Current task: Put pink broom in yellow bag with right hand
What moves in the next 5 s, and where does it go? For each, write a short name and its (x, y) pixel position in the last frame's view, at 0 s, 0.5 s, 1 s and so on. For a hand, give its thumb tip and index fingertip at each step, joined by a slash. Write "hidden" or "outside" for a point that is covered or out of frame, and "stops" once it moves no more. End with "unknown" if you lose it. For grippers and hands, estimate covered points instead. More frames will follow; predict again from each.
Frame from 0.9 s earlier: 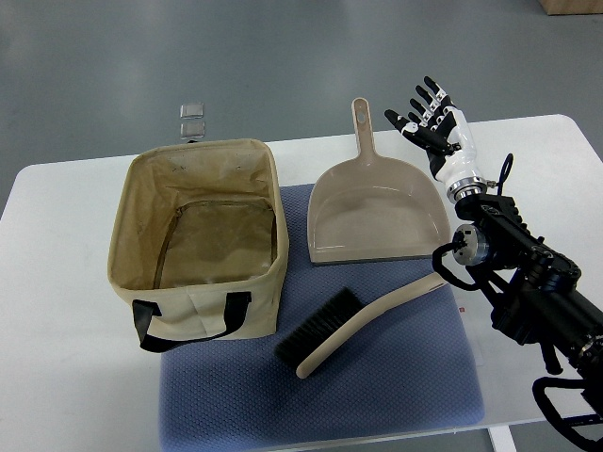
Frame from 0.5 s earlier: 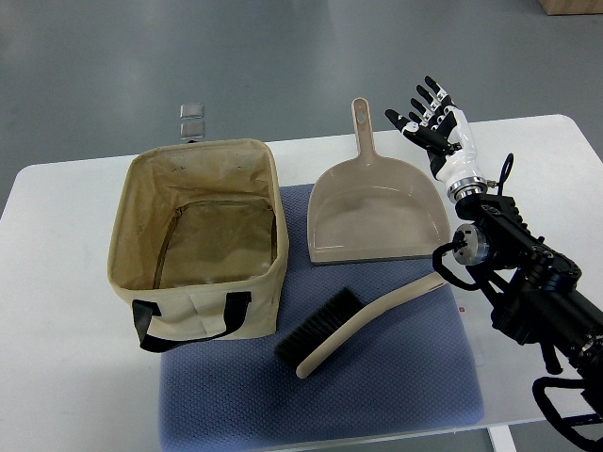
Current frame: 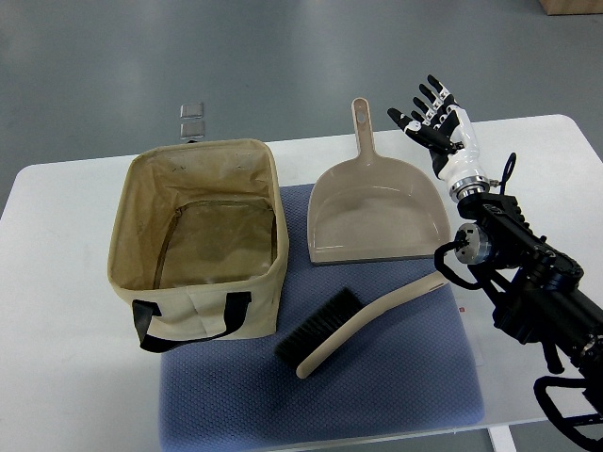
pale pink hand broom with black bristles: (354, 321) (354, 321) (354, 321) (354, 321) (354, 321) (354, 321) (354, 321) (354, 322) (354, 325) (358, 317) (378, 258)
white and black five-fingered robot hand: (390, 111)/(430, 77) (400, 77)/(443, 38) (409, 145)/(413, 106) (417, 212)/(383, 175) (425, 280)/(352, 244) (423, 291)/(358, 257) (421, 303)/(364, 271) (419, 311)/(370, 282) (417, 313)/(377, 291) (419, 301)/(388, 284) (435, 233)/(413, 220)

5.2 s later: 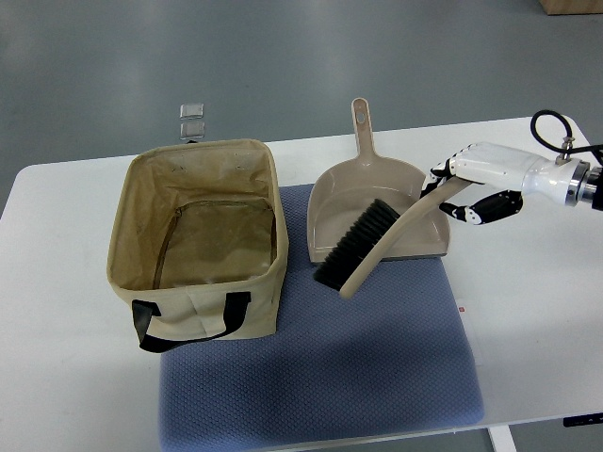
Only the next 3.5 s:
pale pink hand broom with black bristles: (386, 235) (326, 177) (266, 119) (218, 206) (221, 220) (224, 219) stops
white and black five-fingered robot hand: (442, 206)/(423, 194) (385, 145)/(366, 132) (328, 84)/(308, 71) (266, 163)/(244, 153) (271, 178)/(220, 142) (327, 135)/(316, 92) (382, 93)/(413, 42) (391, 108)/(419, 72)

